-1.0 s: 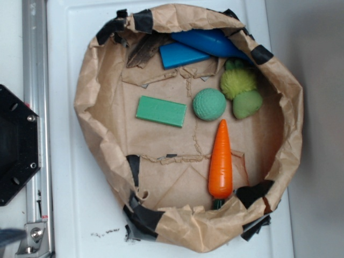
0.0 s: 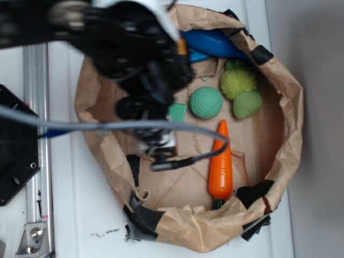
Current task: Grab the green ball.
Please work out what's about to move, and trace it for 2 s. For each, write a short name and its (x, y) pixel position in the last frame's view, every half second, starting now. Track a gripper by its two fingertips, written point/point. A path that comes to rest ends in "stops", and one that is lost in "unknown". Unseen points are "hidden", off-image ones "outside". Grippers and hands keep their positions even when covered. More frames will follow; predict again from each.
black robot gripper: (161, 78)/(162, 137) (192, 78)/(189, 132) (199, 85)/(197, 132) (195, 84)/(195, 137) (186, 75)/(187, 137)

